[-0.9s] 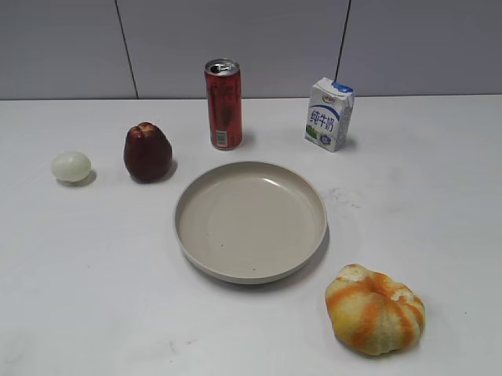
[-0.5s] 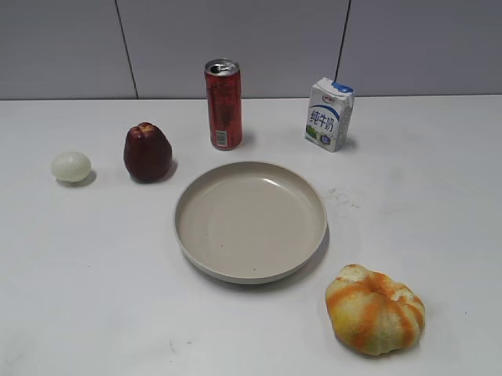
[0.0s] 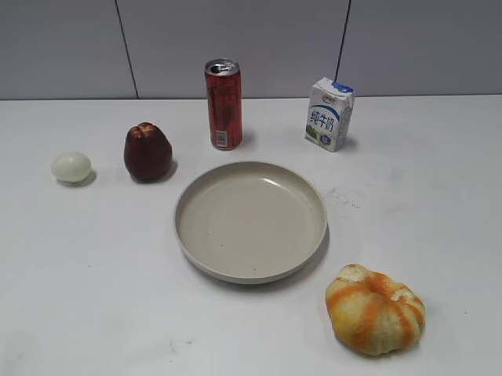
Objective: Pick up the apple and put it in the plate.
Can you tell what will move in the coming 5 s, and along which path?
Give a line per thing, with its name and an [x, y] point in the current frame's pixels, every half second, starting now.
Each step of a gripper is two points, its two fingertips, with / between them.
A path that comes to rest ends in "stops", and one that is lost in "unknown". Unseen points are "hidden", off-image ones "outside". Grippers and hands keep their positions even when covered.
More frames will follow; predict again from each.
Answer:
dark red apple: [147, 152] [147, 152] [147, 152] [147, 152] [147, 152] [146, 149] [147, 136] [243, 162] [266, 196] [252, 209] [252, 209]
robot's left gripper: outside outside outside/[4, 115] [96, 80]/[135, 96] [127, 119]/[160, 136] [136, 140]/[164, 155] [128, 117]/[159, 132] [232, 140]/[261, 162] [260, 178]/[287, 202] [242, 162]/[275, 189] [82, 99]/[122, 113]

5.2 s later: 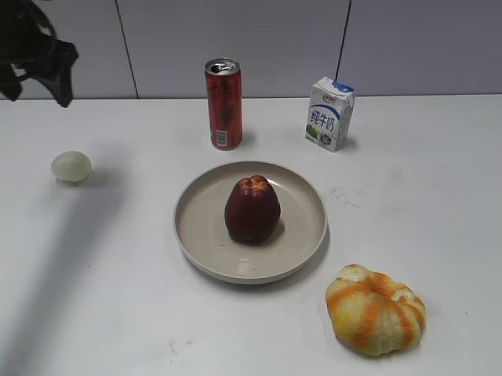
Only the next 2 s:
robot's left gripper: [21, 98]/[64, 107] outside outside outside outside

